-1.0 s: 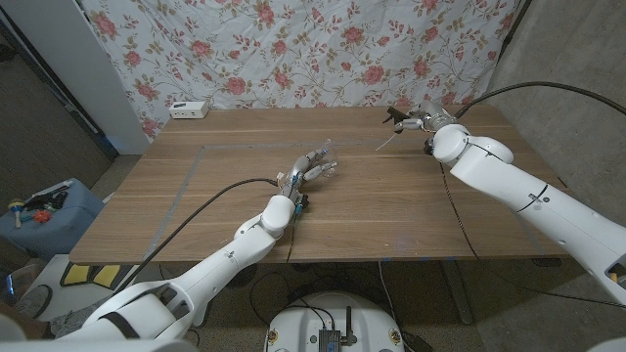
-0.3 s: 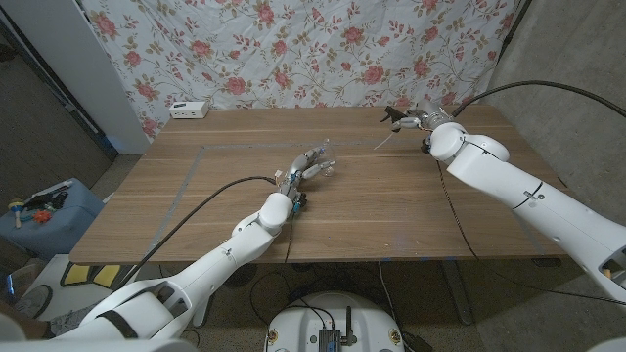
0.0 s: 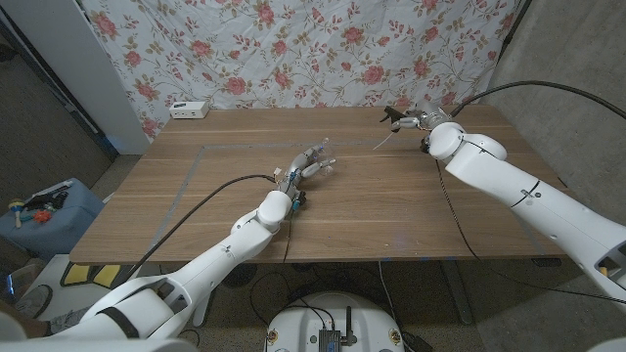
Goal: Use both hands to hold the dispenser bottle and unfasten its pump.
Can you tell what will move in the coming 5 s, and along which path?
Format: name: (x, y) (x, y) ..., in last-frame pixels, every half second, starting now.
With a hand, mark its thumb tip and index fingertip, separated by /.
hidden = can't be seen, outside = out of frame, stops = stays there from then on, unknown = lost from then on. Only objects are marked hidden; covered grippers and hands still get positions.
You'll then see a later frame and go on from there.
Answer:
black spray pump with dip tube: (393, 119) (393, 120) (393, 124) (393, 128) (394, 132) (394, 136) (394, 141) (392, 147) (377, 156) (362, 165) (359, 167)
left robot hand: (335, 160)/(326, 143) (336, 158)/(326, 143) (336, 157)/(325, 143) (333, 154)/(320, 141) (327, 147)/(314, 136) (319, 139)/(308, 130) (313, 136)/(302, 128) stops
right robot hand: (391, 126)/(402, 115) (391, 127)/(402, 116) (391, 132)/(402, 120) (390, 136)/(401, 125) (390, 140)/(402, 129) (389, 145)/(403, 134) (389, 150)/(402, 140) (387, 154)/(399, 144) (384, 154)/(396, 143) (382, 154)/(393, 142) (379, 149)/(393, 137)

